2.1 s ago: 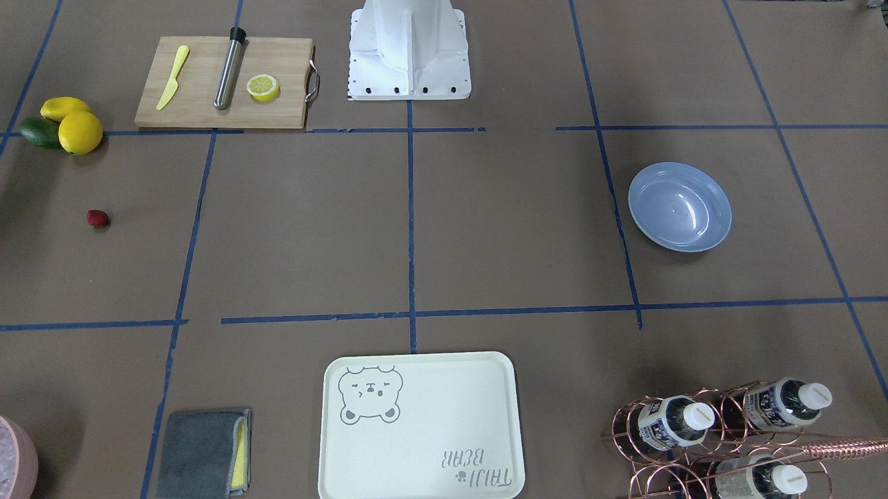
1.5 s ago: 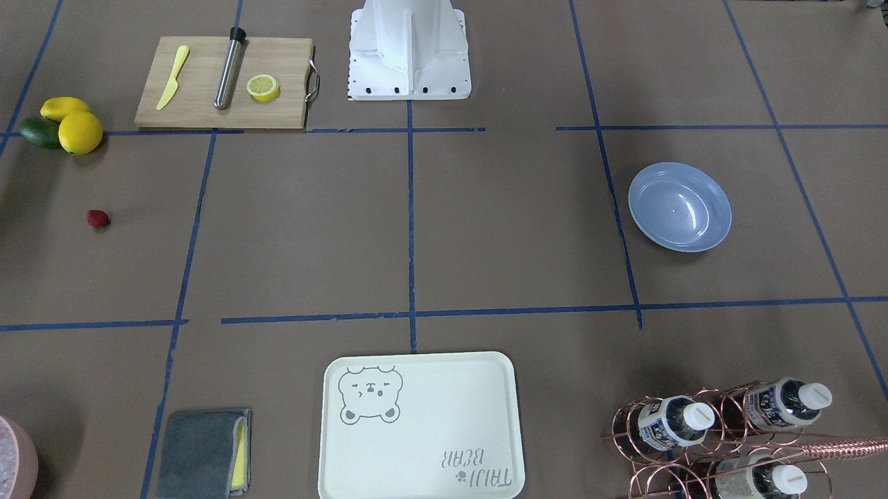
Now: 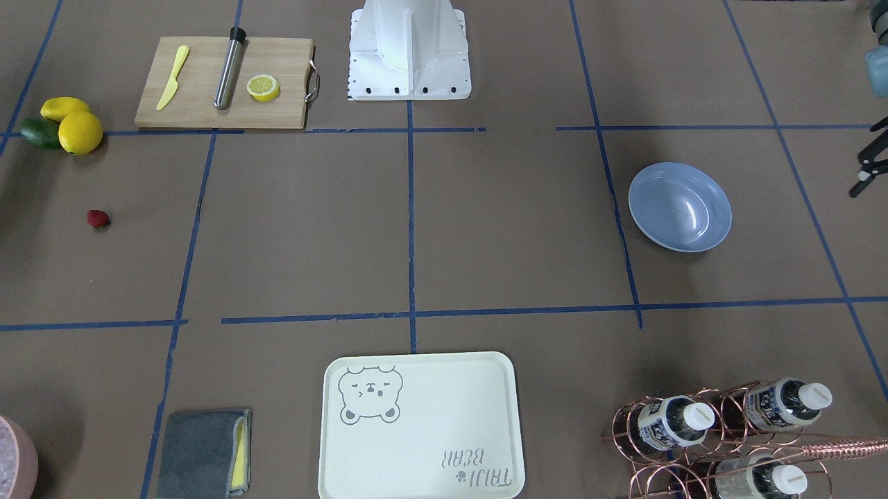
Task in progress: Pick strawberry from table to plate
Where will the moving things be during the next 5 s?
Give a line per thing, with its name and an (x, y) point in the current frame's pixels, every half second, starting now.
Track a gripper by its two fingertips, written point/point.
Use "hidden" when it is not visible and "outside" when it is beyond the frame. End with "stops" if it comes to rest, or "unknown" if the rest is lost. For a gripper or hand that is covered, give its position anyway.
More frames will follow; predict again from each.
blue plate: (680, 207) (680, 207) (680, 207) (680, 207) (668, 198) (596, 197) (473, 210) (416, 211) (404, 211) stops
robot's left gripper: outside/(848, 200) (801, 235)/(757, 217) (753, 226)/(729, 217) (733, 220)/(712, 212) (717, 215)/(715, 215) (668, 201)/(666, 200) (530, 223)/(528, 223) (450, 218)/(449, 218) (450, 219)/(449, 219) (456, 221)/(448, 220) (500, 225)/(462, 216)

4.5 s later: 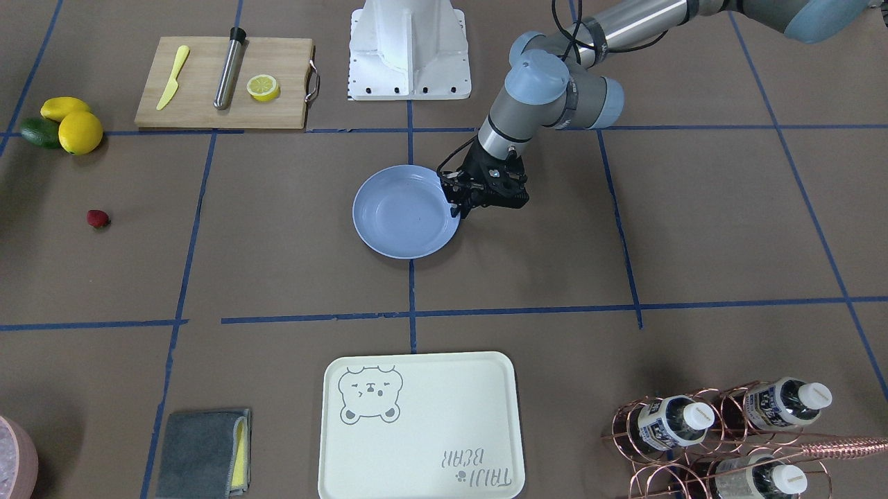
red strawberry: (97, 219) (97, 219) (97, 219) (97, 219) (97, 219) (97, 219) (97, 219) (97, 219) (97, 219) (97, 219) (144, 218)
robot's left gripper: (456, 221)/(448, 220) (501, 225)/(462, 216) (680, 250)/(621, 232) outside/(857, 229) outside outside stops
robot's right gripper: outside outside outside outside outside (78, 206)/(23, 217) (105, 211)/(53, 223) (117, 212)/(68, 225) (121, 214)/(74, 226) (120, 216)/(75, 228) (110, 222)/(91, 227)

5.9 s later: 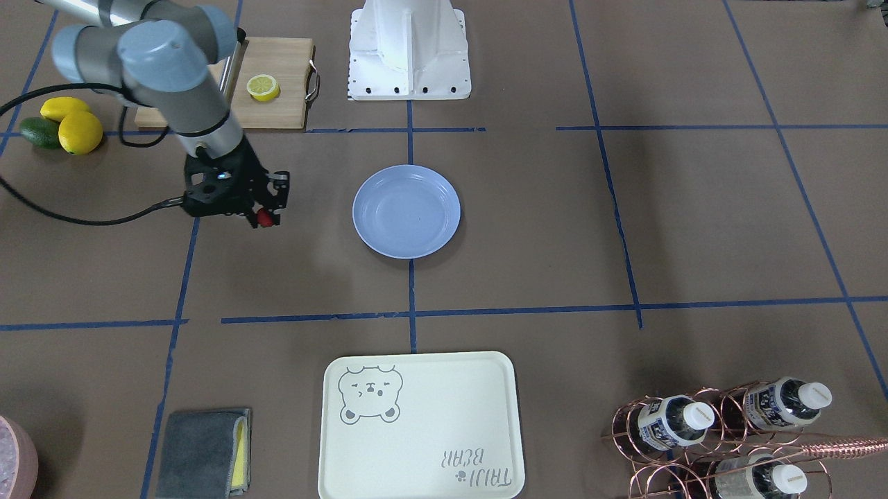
red strawberry: (265, 216) (315, 215) (365, 213) (405, 212) stops
robot's right gripper: (274, 224)/(256, 226) (381, 219)/(364, 219) (416, 217)/(399, 216) (414, 219)/(398, 218) (414, 220)/(396, 219) (429, 219)/(382, 216) (332, 269)/(274, 271) (82, 307)/(8, 321) outside outside outside

